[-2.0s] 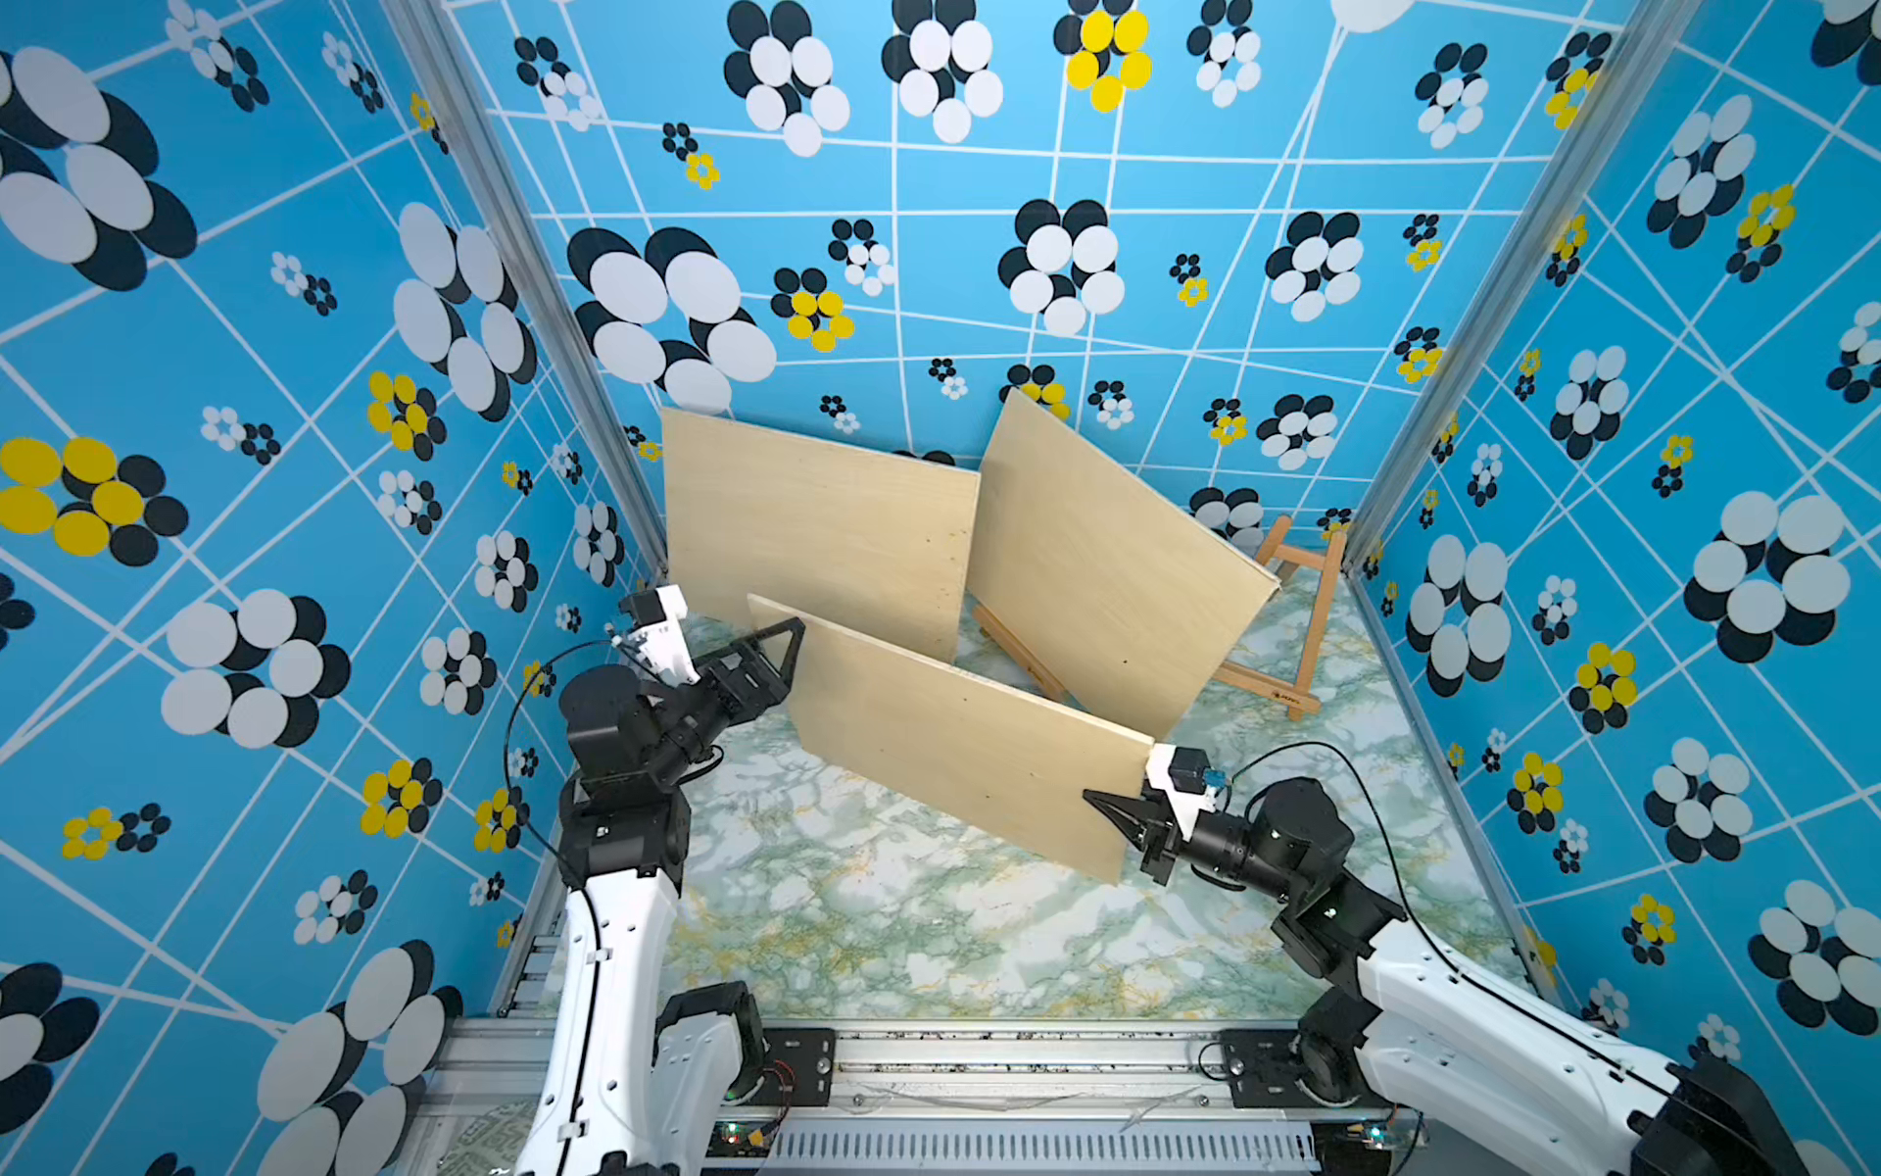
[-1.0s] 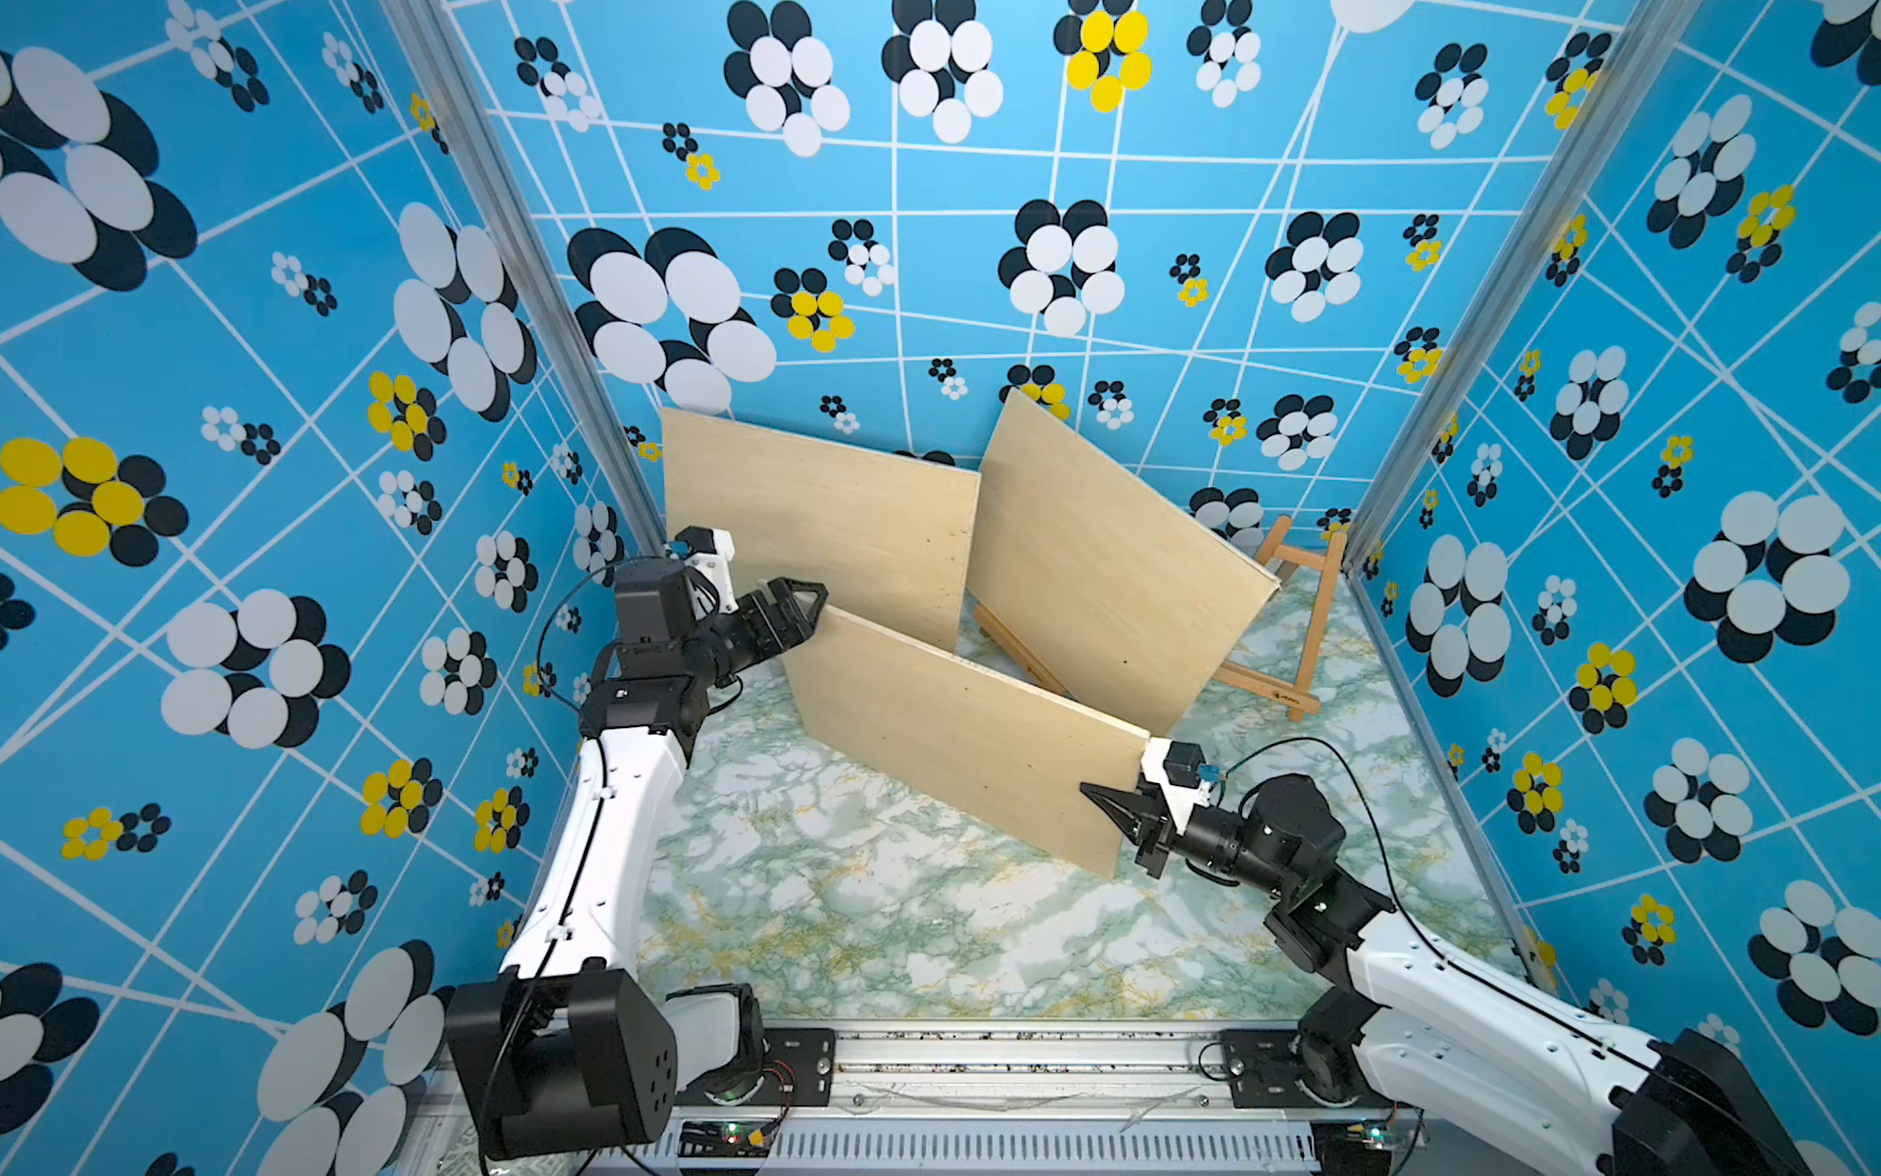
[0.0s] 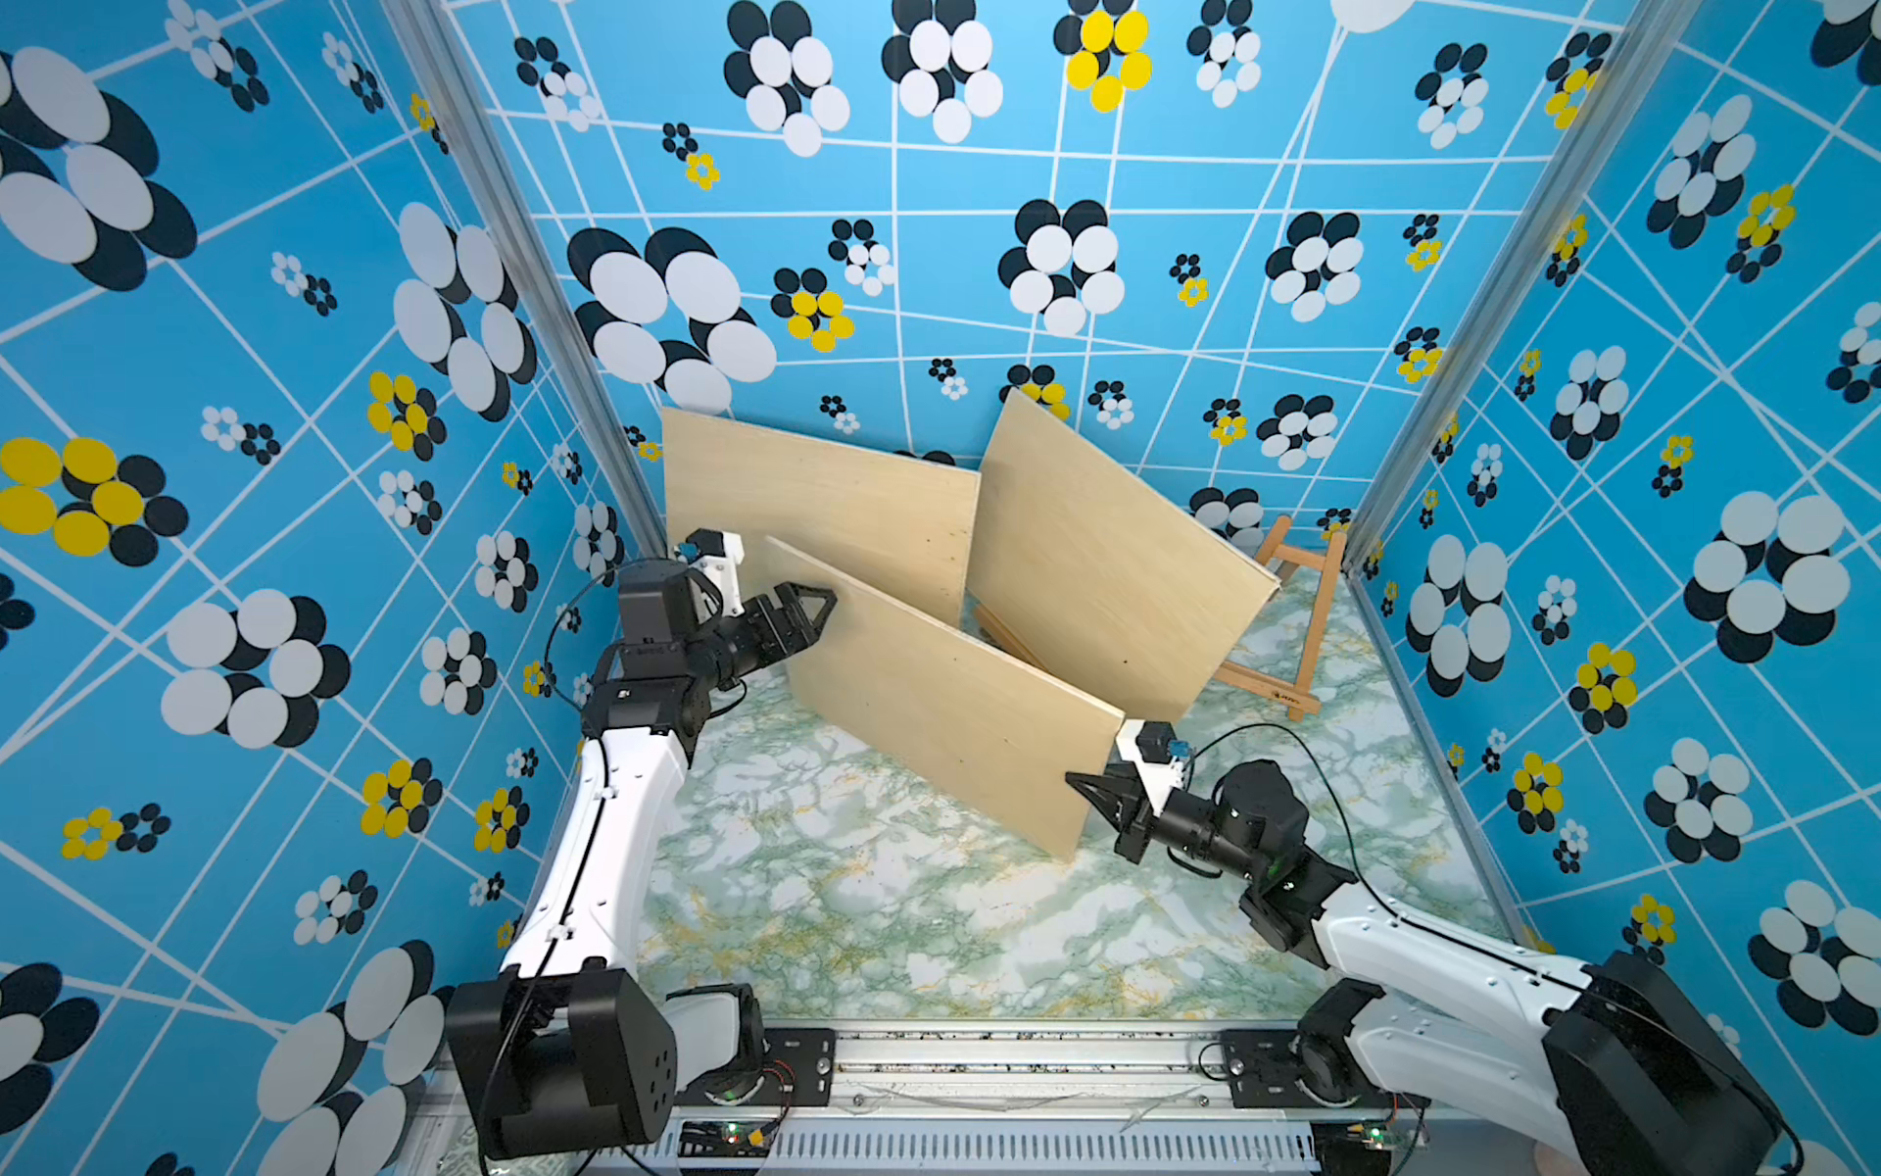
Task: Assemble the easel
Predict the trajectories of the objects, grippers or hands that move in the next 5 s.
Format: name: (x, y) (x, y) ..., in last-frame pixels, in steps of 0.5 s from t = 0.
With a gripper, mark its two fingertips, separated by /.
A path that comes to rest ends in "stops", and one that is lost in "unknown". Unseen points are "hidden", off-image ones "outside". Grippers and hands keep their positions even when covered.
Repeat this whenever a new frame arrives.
light plywood board: (935, 700) (929, 717) (944, 750) (935, 753) (919, 756) (911, 767) (935, 779) (964, 784) (979, 782) (983, 769) (1006, 759)
robot's left gripper: (788, 616)/(831, 598) (752, 622)/(802, 600) (896, 619)/(945, 685) (982, 688)/(969, 759) (954, 741)/(953, 746) (953, 751)/(951, 757) (965, 760)/(964, 766) (979, 687)/(978, 746) (830, 615)/(888, 648) (787, 694)/(836, 682) (793, 734)/(831, 711)
robot's right gripper: (1067, 774)/(1068, 773) (1076, 781)/(1078, 777) (1086, 800)/(1087, 795) (1091, 806)/(1093, 801) (1090, 815)/(1092, 810) (1081, 825)/(1088, 801) (1062, 793)/(1063, 787) (1089, 799)/(1091, 793) (1105, 791)/(1107, 786) (1108, 768)/(1110, 763) (1132, 741)/(1135, 738)

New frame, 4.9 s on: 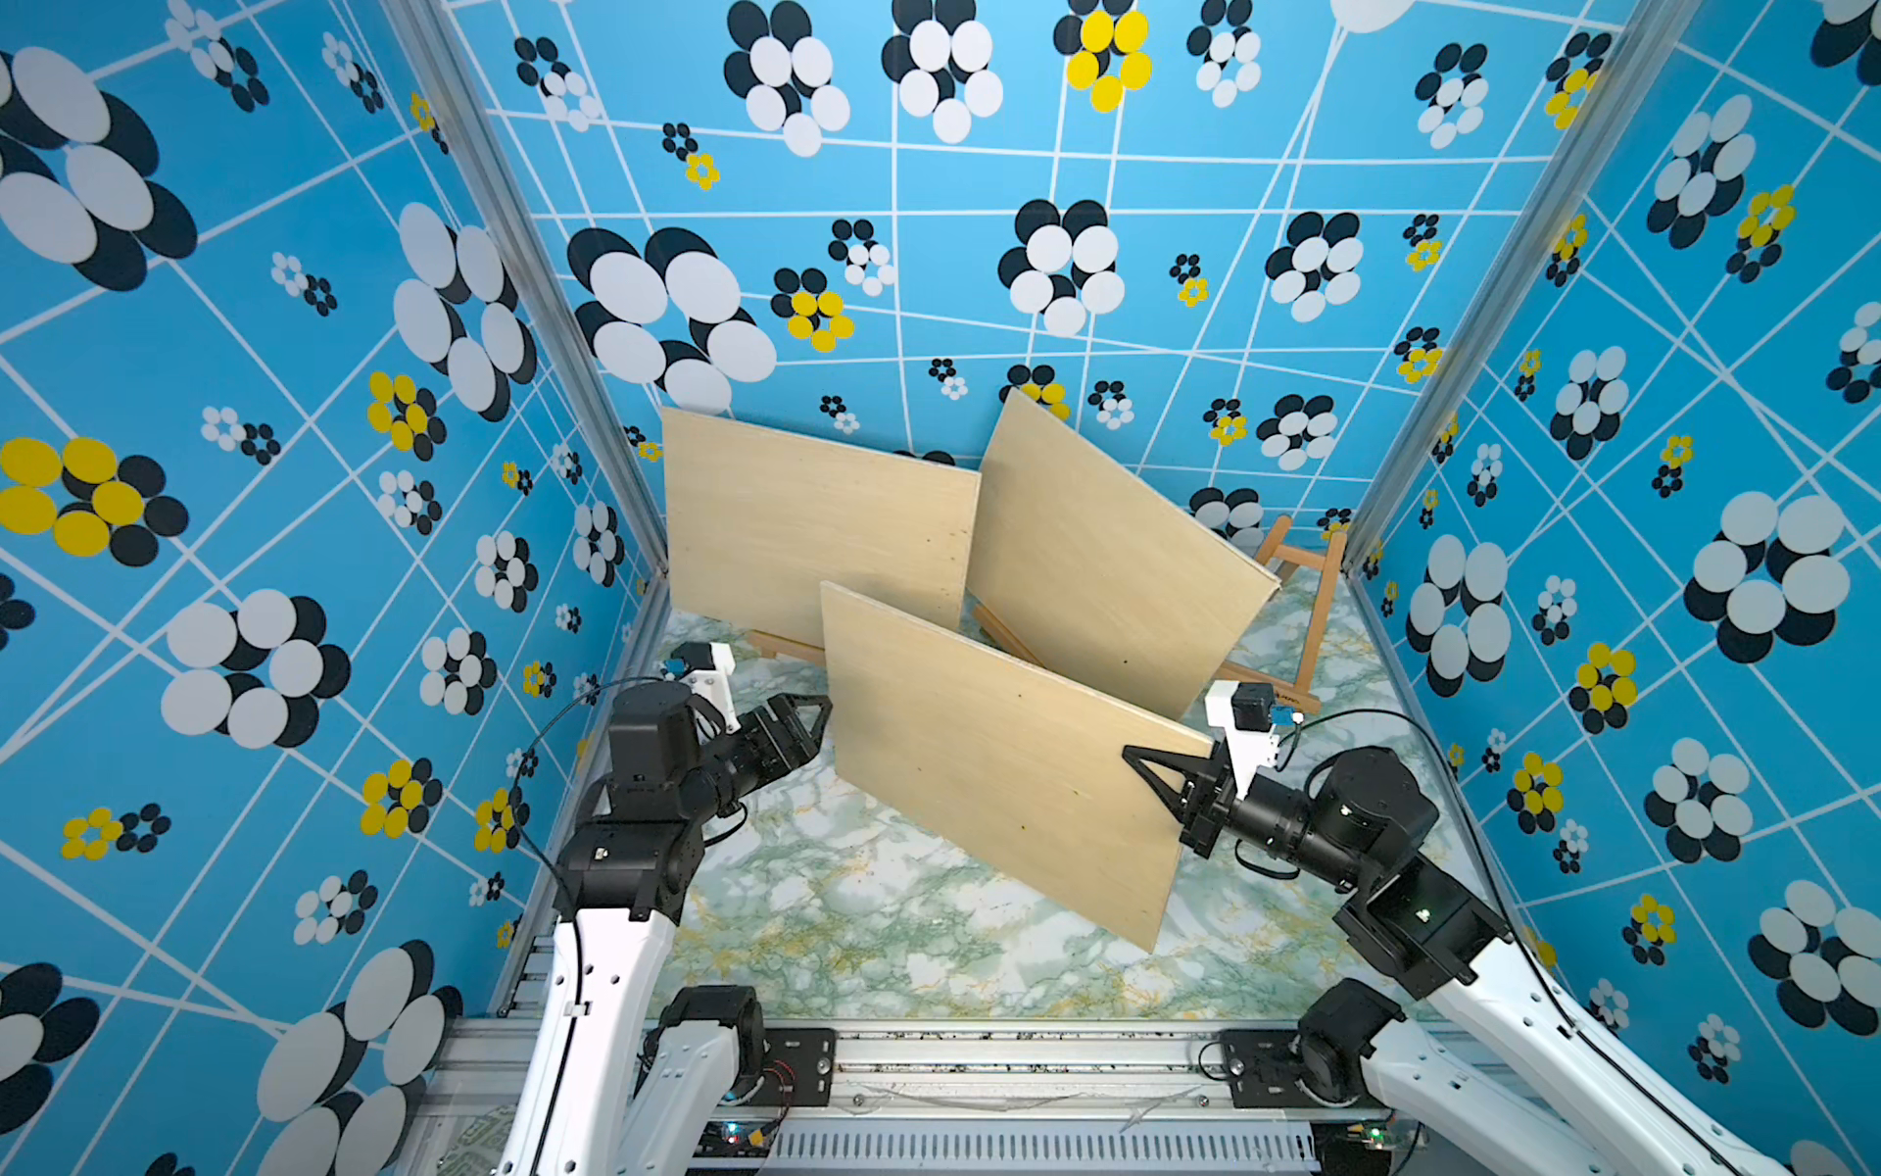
light plywood board: (1002, 764) (1023, 735) (1042, 658) (1079, 564) (1148, 491) (1298, 473) (1389, 514) (1358, 544) (1336, 578) (1276, 612) (1285, 621)
robot's left gripper: (786, 722)/(827, 702) (816, 784)/(845, 754) (866, 777)/(896, 753) (917, 731)/(950, 712) (941, 724)/(975, 706) (945, 723)/(979, 706) (950, 726)/(983, 708) (946, 722)/(979, 706) (943, 726)/(975, 709) stops
robot's right gripper: (1126, 749)/(1129, 745) (1147, 720)/(1150, 718) (1181, 662)/(1183, 660) (1228, 600)/(1232, 598) (1299, 565)/(1305, 563) (1452, 591)/(1460, 589) (1547, 664)/(1557, 663) (1461, 669)/(1471, 667) (1424, 667)/(1433, 666) (1335, 668)/(1342, 666) (1332, 652)/(1340, 651)

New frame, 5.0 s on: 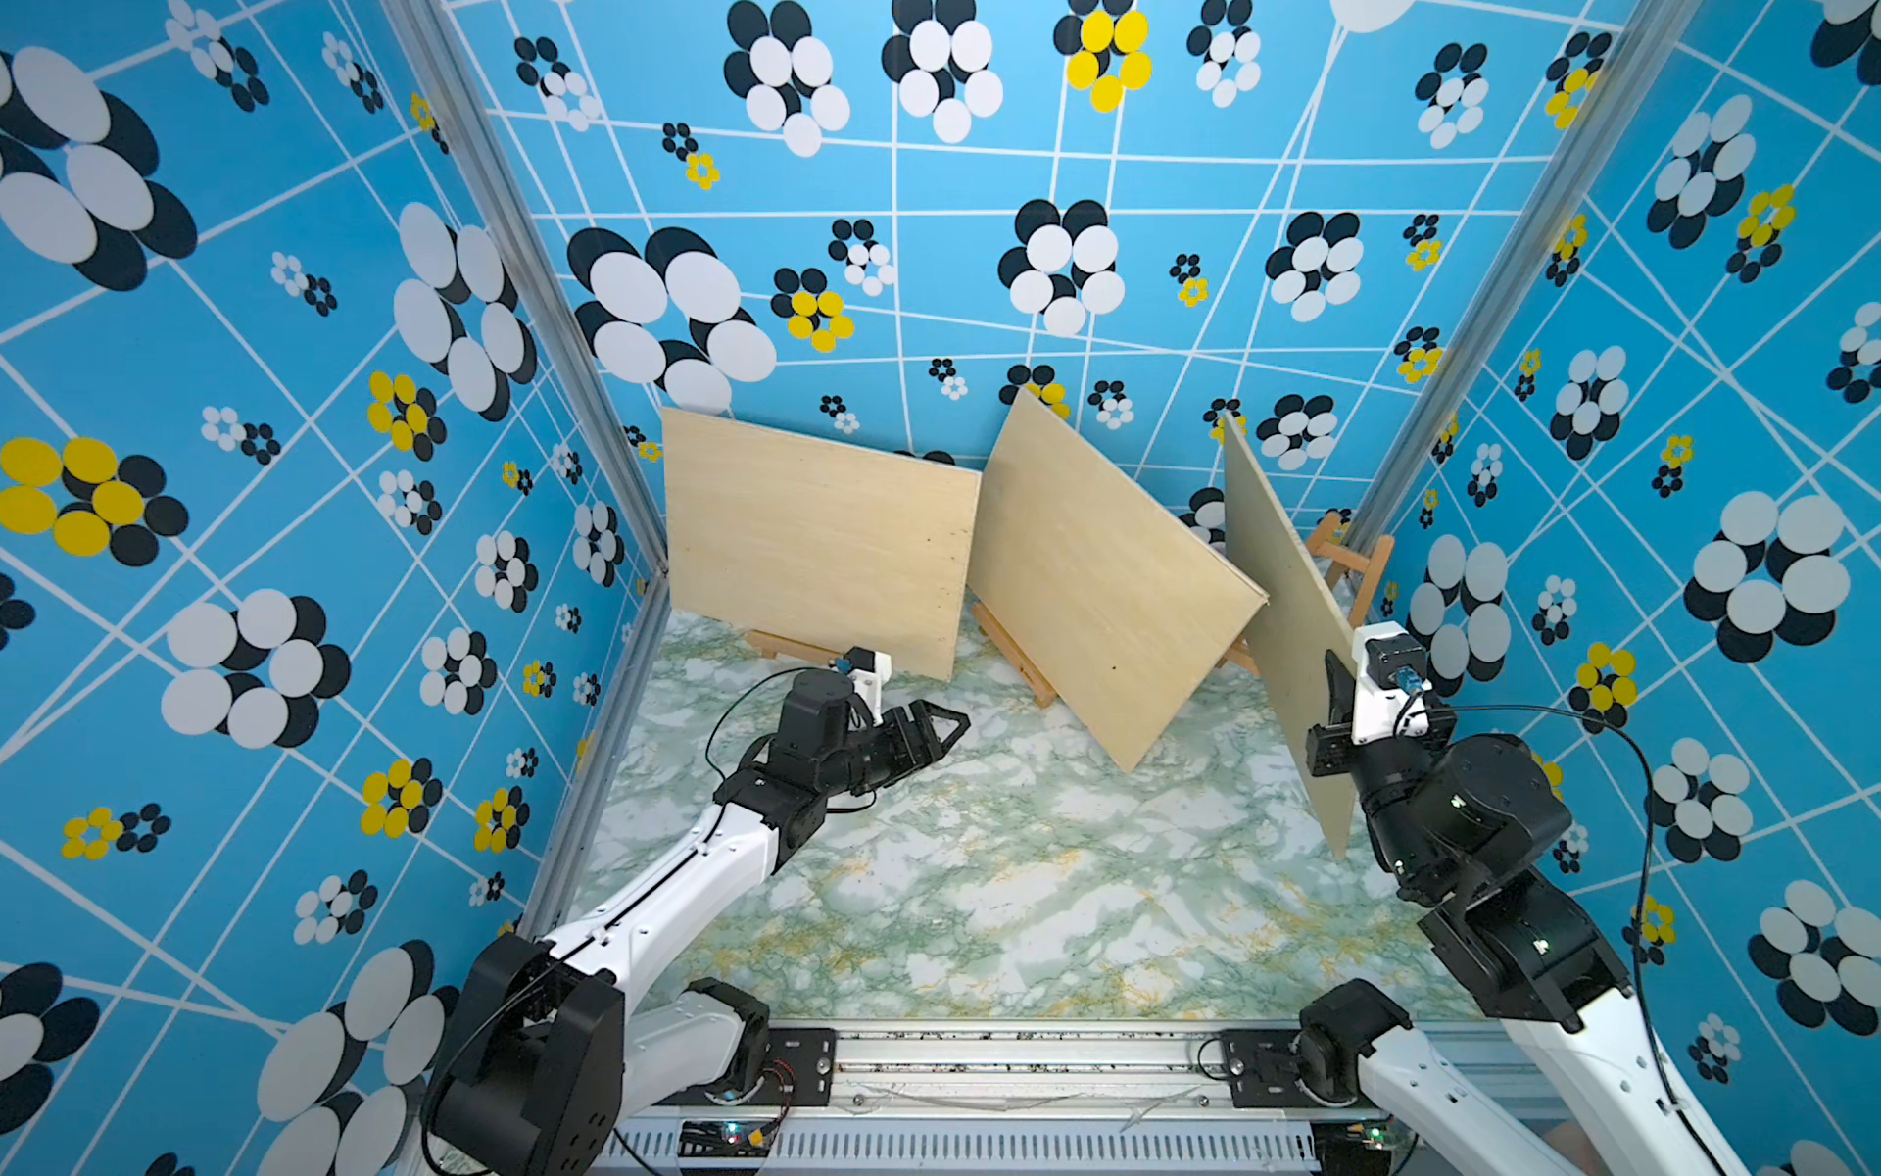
light plywood board: (1284, 620) (1290, 629) (1297, 628) (1284, 601) (1282, 588) (1292, 595) (1286, 585) (1290, 585) (1289, 567) (1288, 547) (1285, 544)
robot's left gripper: (933, 736)/(965, 720) (931, 741)/(963, 725) (933, 741)/(965, 726) (948, 756)/(980, 745) (963, 757)/(997, 749) (966, 758)/(1001, 752) (977, 758)/(1011, 753) (987, 750)/(1020, 745) stops
robot's right gripper: (1332, 652)/(1339, 651) (1336, 635)/(1343, 634) (1364, 615)/(1370, 616) (1374, 586)/(1379, 586) (1384, 590)/(1389, 590) (1376, 605)/(1382, 604) (1402, 586)/(1406, 585) (1397, 608)/(1401, 607) (1406, 568)/(1409, 565) (1401, 570)/(1403, 568) (1414, 545)/(1417, 543)

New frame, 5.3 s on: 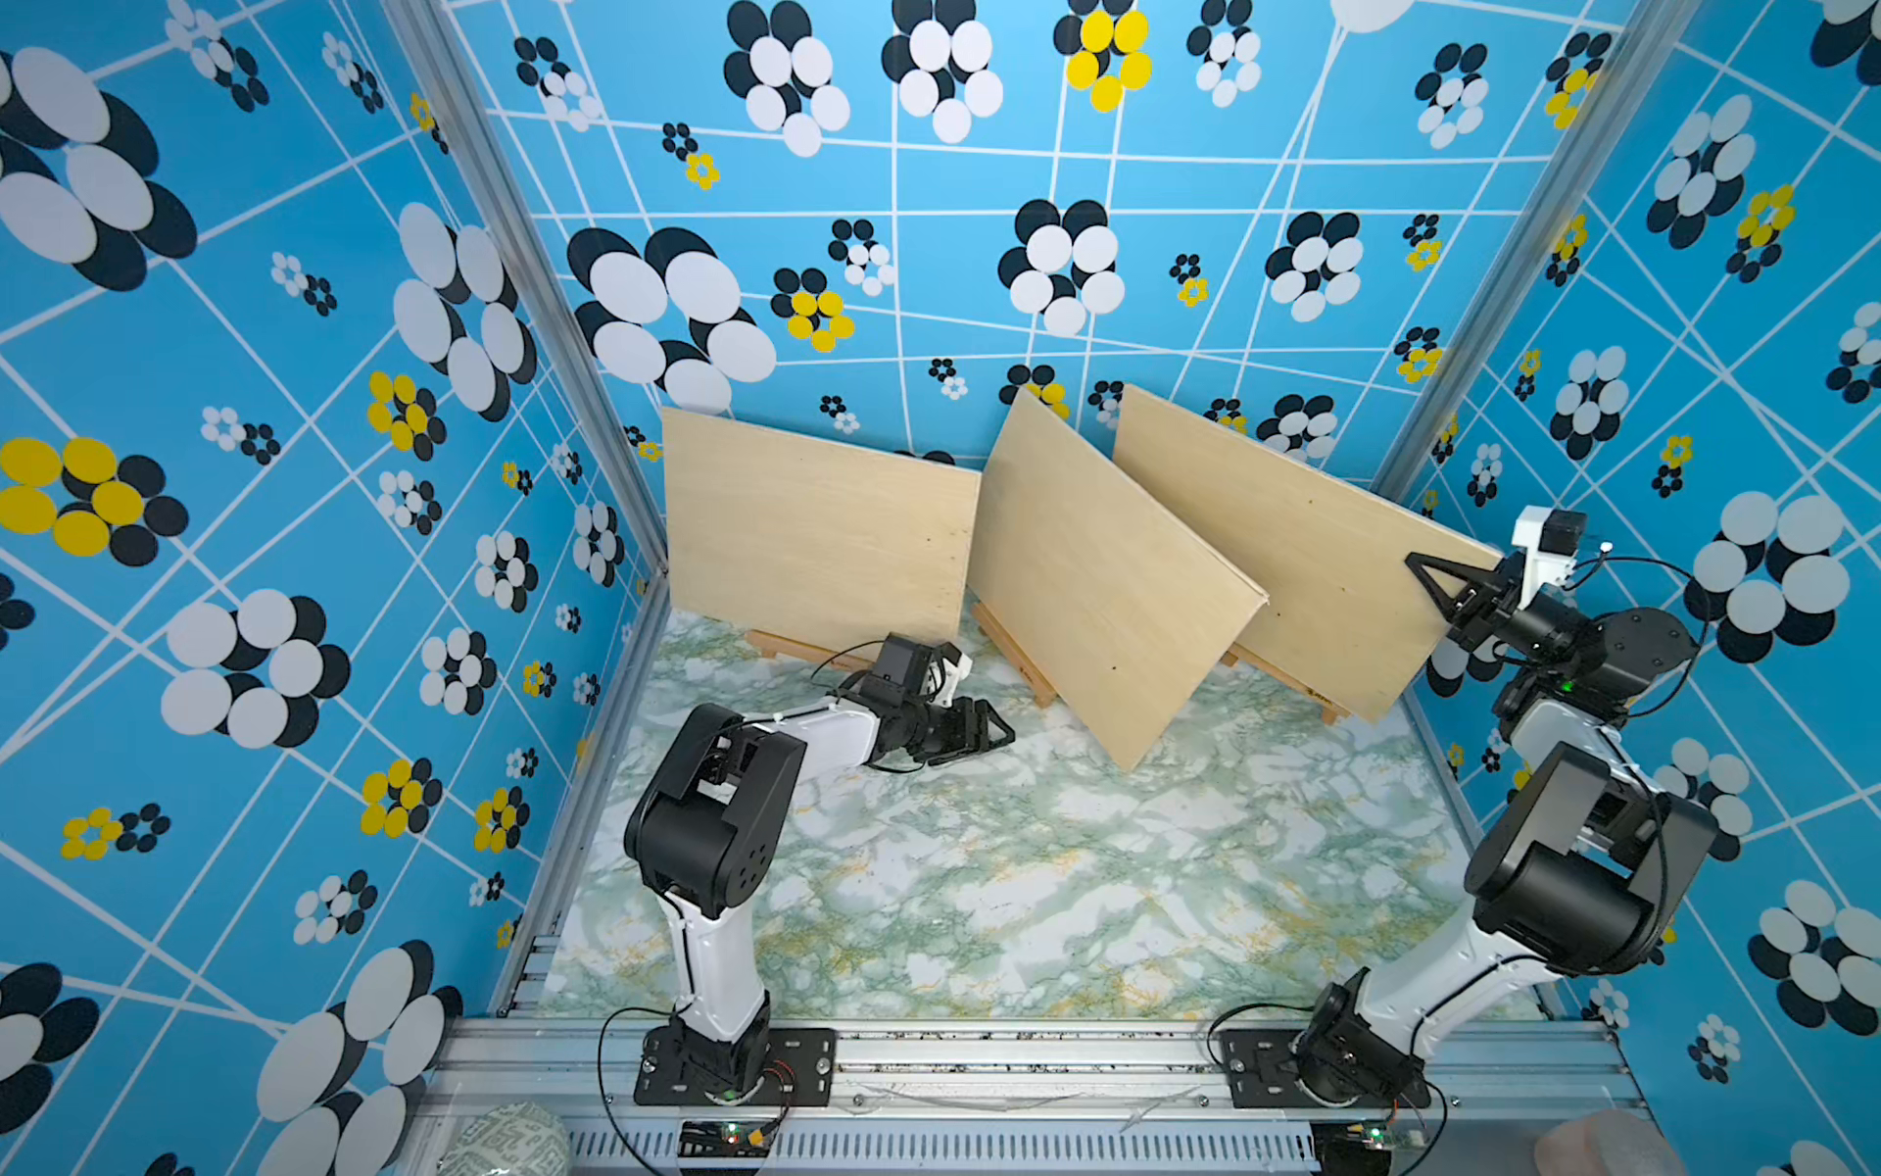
light plywood board: (1282, 550) (1333, 549) (1351, 550) (1350, 557) (1349, 559) (1356, 552) (1362, 561) (1371, 564) stops
robot's right gripper: (1413, 554)/(1416, 551) (1458, 563)/(1462, 560) (1476, 566)/(1479, 564) (1476, 567)/(1479, 565) (1467, 584)/(1470, 582) (1477, 573)/(1480, 571) (1482, 575)/(1487, 573) (1503, 556)/(1530, 548) (1482, 564)/(1549, 550) (1482, 564)/(1550, 555) (1463, 572)/(1528, 565)

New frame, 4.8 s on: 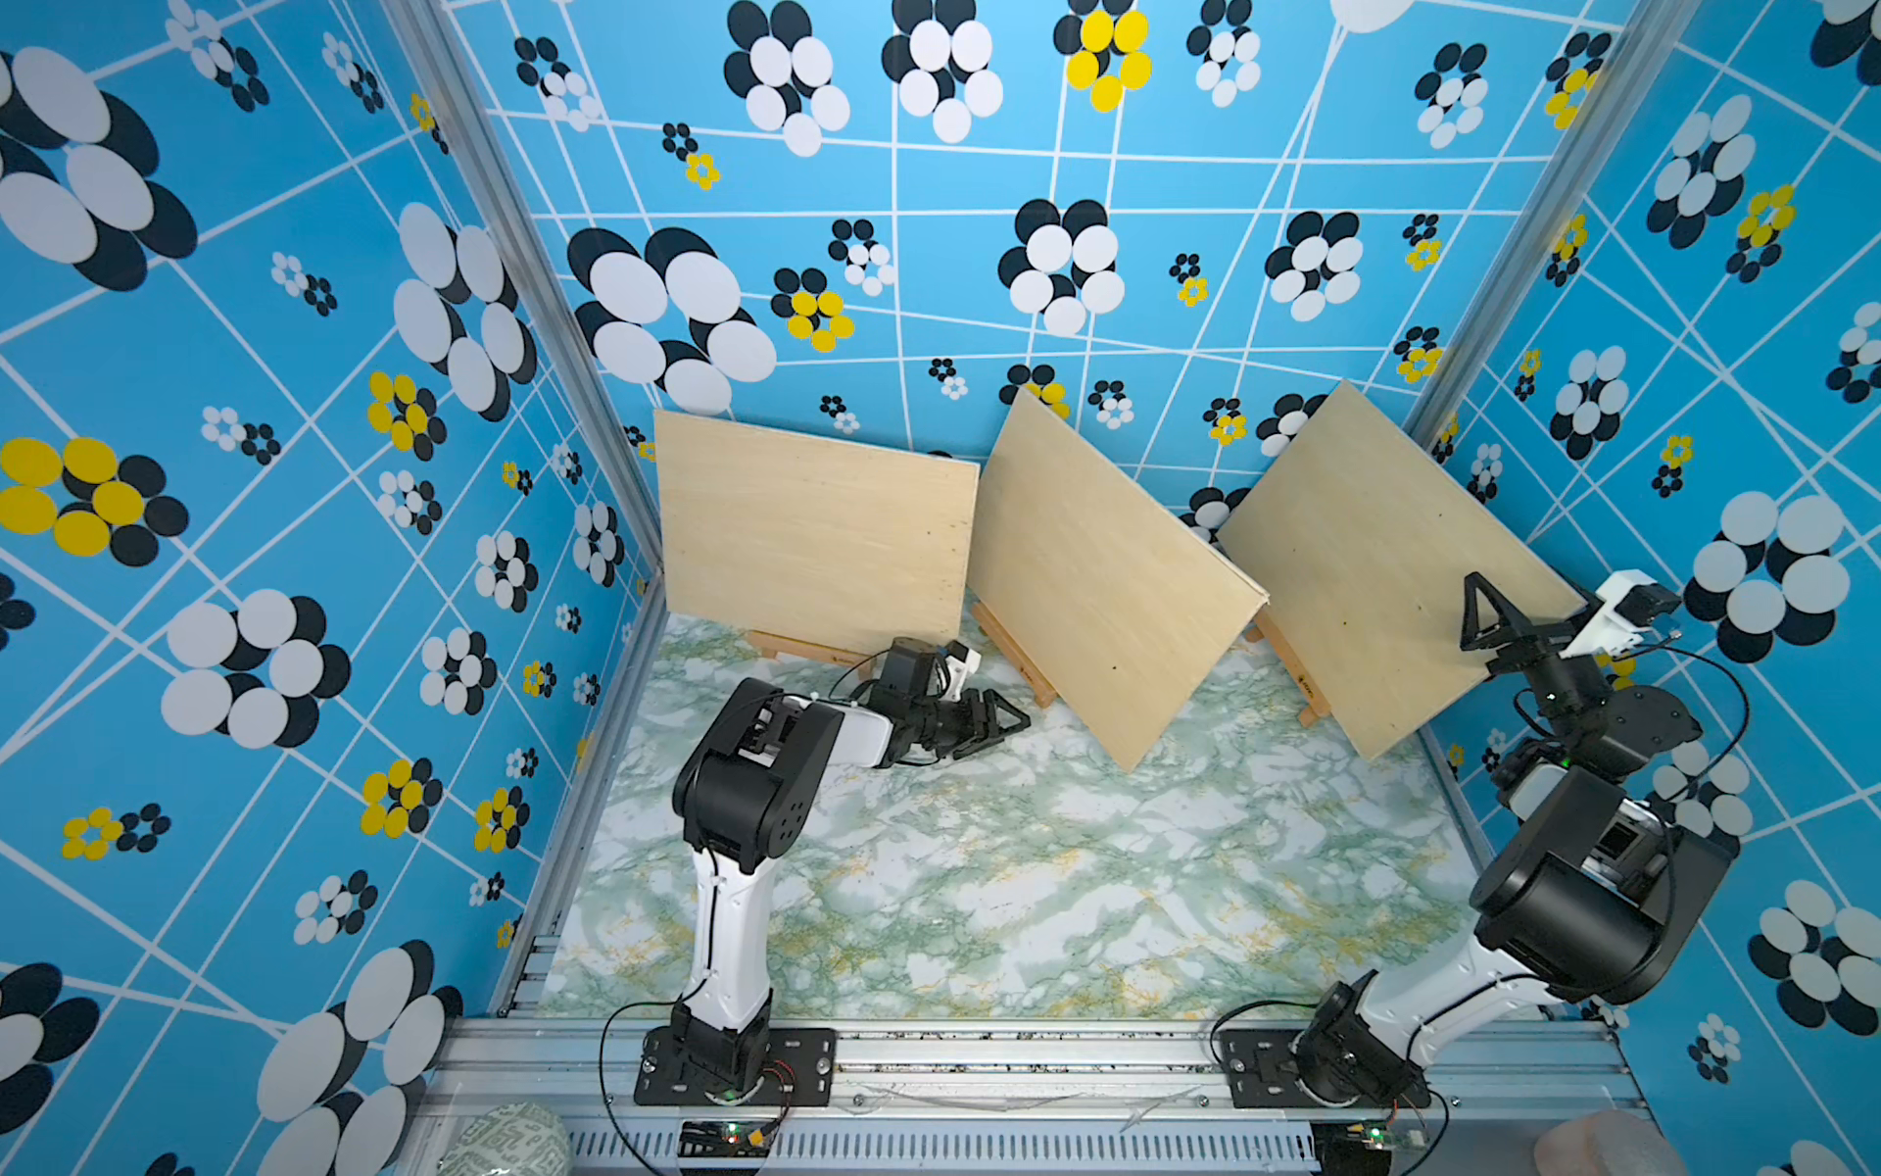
robot's left gripper: (1004, 730)/(1027, 718) (1002, 732)/(1025, 721) (1001, 732)/(1025, 721) (996, 731)/(1022, 720) (992, 728)/(1026, 714) (989, 726)/(1026, 711) (989, 725)/(1027, 711) (993, 739)/(1035, 730) (923, 728)/(976, 725) (749, 724)/(814, 704) (725, 705)/(794, 696)
robot's right gripper: (1473, 574)/(1539, 569) (1459, 571)/(1525, 563) (1440, 591)/(1503, 589) (1442, 626)/(1513, 636) (1440, 638)/(1508, 658) (1442, 656)/(1517, 686) (1433, 696)/(1509, 736) (1359, 709)/(1433, 742) (1247, 709)/(1309, 726) (1209, 675)/(1265, 680) (1193, 716)/(1251, 712)

